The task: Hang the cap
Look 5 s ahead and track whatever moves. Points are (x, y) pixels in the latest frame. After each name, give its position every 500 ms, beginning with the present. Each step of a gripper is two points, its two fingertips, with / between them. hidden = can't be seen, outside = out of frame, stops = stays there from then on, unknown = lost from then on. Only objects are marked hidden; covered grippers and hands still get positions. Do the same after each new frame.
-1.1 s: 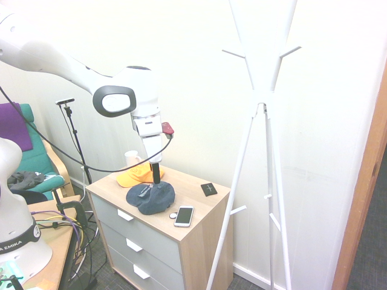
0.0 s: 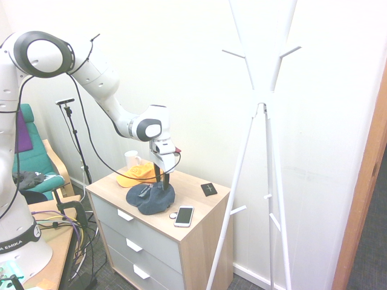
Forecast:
blue baseball cap: (151, 198) (151, 198) (151, 198) (152, 198) (152, 198) (172, 175) (192, 151) (206, 107) (218, 57) (231, 55) (232, 63)
gripper: (165, 186)/(159, 179) (160, 192)/(153, 186) (163, 191)/(156, 186) (161, 190)/(156, 188) (159, 189)/(158, 189) (168, 171)/(167, 172) (190, 137)/(190, 139) (197, 80)/(197, 82) (206, 13)/(206, 16) (229, 42)/(229, 45) (228, 49)/(227, 54)

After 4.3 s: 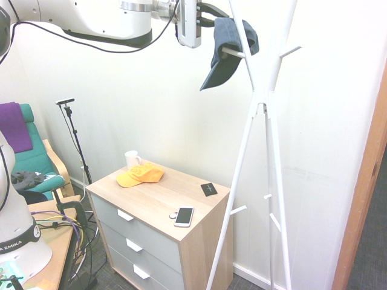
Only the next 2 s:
blue baseball cap: (230, 51) (232, 60) (233, 68) (234, 77) (231, 92)
gripper: (223, 21)/(223, 23) (228, 50)/(228, 53) (228, 46)/(227, 57) (225, 38)/(223, 60) (206, 59)/(199, 75)

